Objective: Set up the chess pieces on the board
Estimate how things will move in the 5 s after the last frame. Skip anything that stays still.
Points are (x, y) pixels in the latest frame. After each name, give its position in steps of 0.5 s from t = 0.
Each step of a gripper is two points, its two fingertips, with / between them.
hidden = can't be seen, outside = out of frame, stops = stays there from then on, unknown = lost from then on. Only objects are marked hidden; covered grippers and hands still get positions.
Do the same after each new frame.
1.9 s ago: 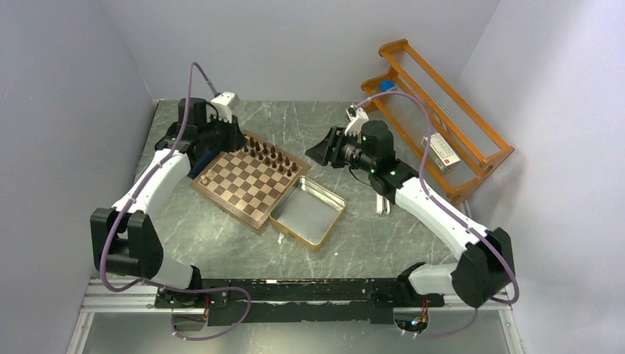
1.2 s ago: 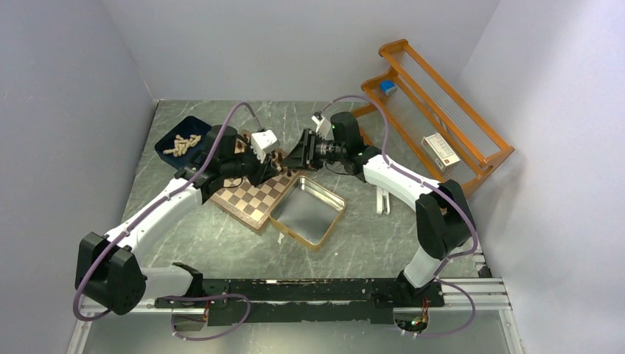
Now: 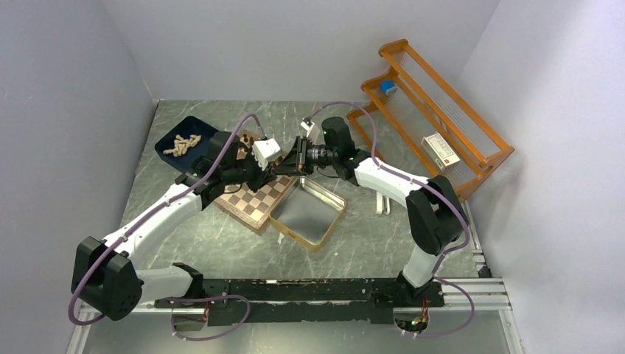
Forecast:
robot's left gripper: (275, 173)/(276, 176) (265, 170)/(267, 172) (255, 187)/(258, 187) (259, 192)/(262, 193) (265, 200)/(268, 200) stops
robot's right gripper: (274, 172)/(275, 173) (282, 172)/(288, 175) (292, 159)/(308, 164) (295, 163)/(311, 167) (296, 167)/(312, 171) stops

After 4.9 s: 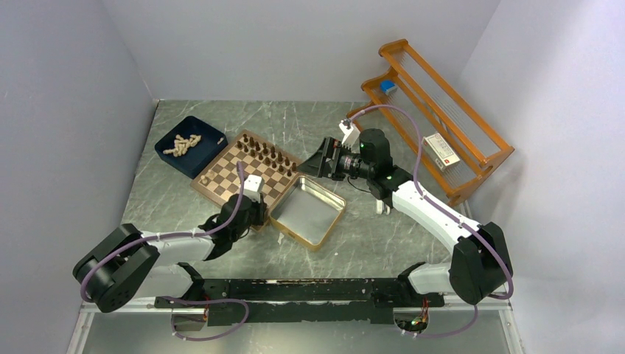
robot's left gripper: (263, 202)/(266, 203) (263, 201)/(266, 202) (262, 201)/(266, 202) (261, 201)/(268, 203) (265, 182)/(279, 185) (256, 148)/(285, 155) (195, 135)/(214, 132) (181, 130)/(196, 129) (187, 140)/(198, 139) (191, 139)/(200, 139) (192, 140)/(200, 140)
robot's right gripper: (297, 168)/(313, 171) (297, 168)/(313, 171) (297, 168)/(313, 171) (297, 169)/(313, 172) (301, 179)/(318, 178) (308, 181)/(326, 177) (311, 182)/(330, 178) (310, 173)/(331, 172) stops

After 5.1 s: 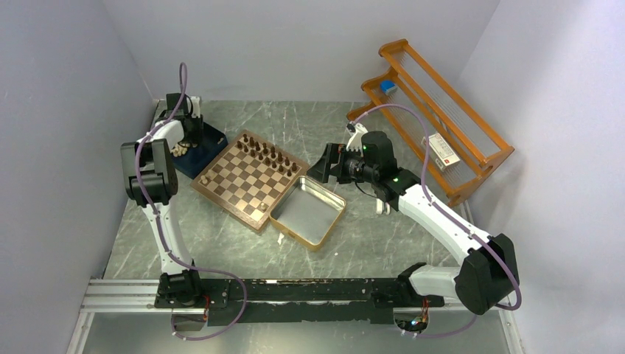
light wooden chess piece: hidden hidden hidden hidden hidden hidden hidden (272, 189) (271, 190) (269, 181) (268, 176)
robot's left gripper: (193, 141)/(201, 142) (195, 143)/(200, 143) (195, 142)/(198, 142) (200, 133)/(204, 132) (240, 149)/(243, 149) (259, 175)/(262, 175) (268, 183)/(269, 184) (270, 189)/(272, 190) (269, 190)/(271, 191) (264, 182)/(269, 185) (258, 172)/(265, 172)
robot's right gripper: (308, 172)/(328, 171) (308, 172)/(329, 171) (308, 172)/(328, 171) (314, 170)/(335, 169) (288, 164)/(306, 159) (271, 167)/(285, 155) (282, 182)/(282, 165) (274, 196)/(270, 180) (271, 191)/(271, 187) (266, 187)/(267, 184) (266, 183)/(268, 179)

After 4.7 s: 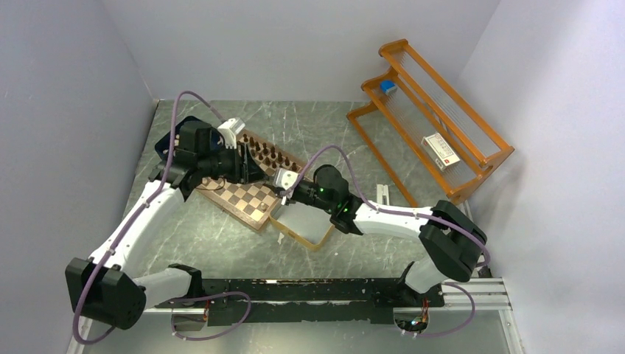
robot's left gripper: (259, 174)/(267, 176) (257, 171)/(265, 171) (256, 171)/(264, 172) (258, 176)/(263, 176) (253, 174)/(256, 175) (247, 182)/(251, 182) (249, 204)/(253, 204) stops
robot's right gripper: (264, 182)/(265, 179) (266, 183)/(267, 179) (263, 183)/(265, 180) (260, 182)/(262, 179) (255, 186)/(263, 174) (276, 191)/(295, 166) (295, 189)/(317, 166) (299, 189)/(322, 166) stops

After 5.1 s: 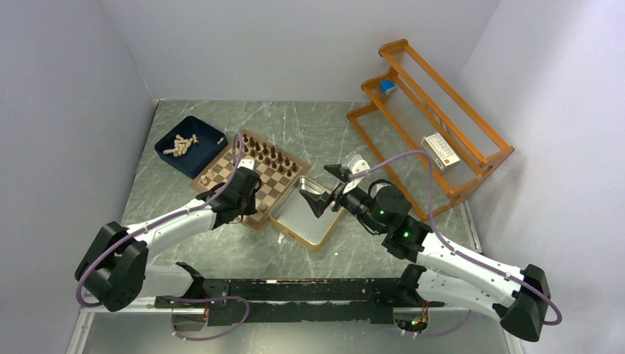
robot's left gripper: (247, 203)/(252, 203) (246, 204)/(252, 205) (248, 194)/(258, 194) (225, 146)/(240, 145) (190, 132)/(199, 129) (189, 137)/(196, 135) (192, 140)/(199, 138) (194, 143)/(200, 140) (195, 142)/(200, 141) (196, 148)/(199, 146) (191, 143)/(195, 141)
robot's right gripper: (300, 189)/(324, 166) (301, 189)/(325, 166) (298, 193)/(320, 169) (294, 194)/(316, 175) (292, 199)/(313, 180) (289, 198)/(309, 178) (287, 197)/(306, 176) (286, 195)/(306, 175) (286, 195)/(306, 174) (287, 196)/(308, 177) (286, 194)/(309, 179)

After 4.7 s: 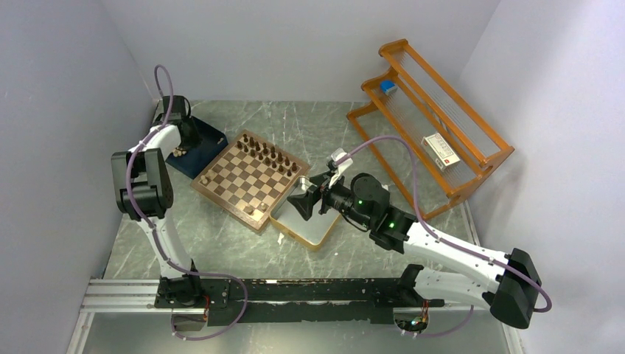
robot's left gripper: (194, 145)/(198, 144) (188, 133)/(192, 132) (223, 147)/(227, 147) (257, 177)/(259, 178) (261, 178)/(264, 180) (262, 179)/(265, 182) (262, 182)/(265, 184) (263, 181)/(265, 183) (262, 181)/(265, 183) (254, 180)/(264, 186) (222, 165)/(249, 174)
robot's right gripper: (288, 197)/(309, 179) (288, 190)/(312, 180) (298, 165)/(316, 161) (288, 164)/(294, 163) (268, 175)/(273, 177) (263, 177)/(267, 178) (265, 179)/(267, 180) (264, 178)/(267, 179) (264, 177)/(266, 177) (268, 172)/(268, 172) (263, 172)/(265, 172)

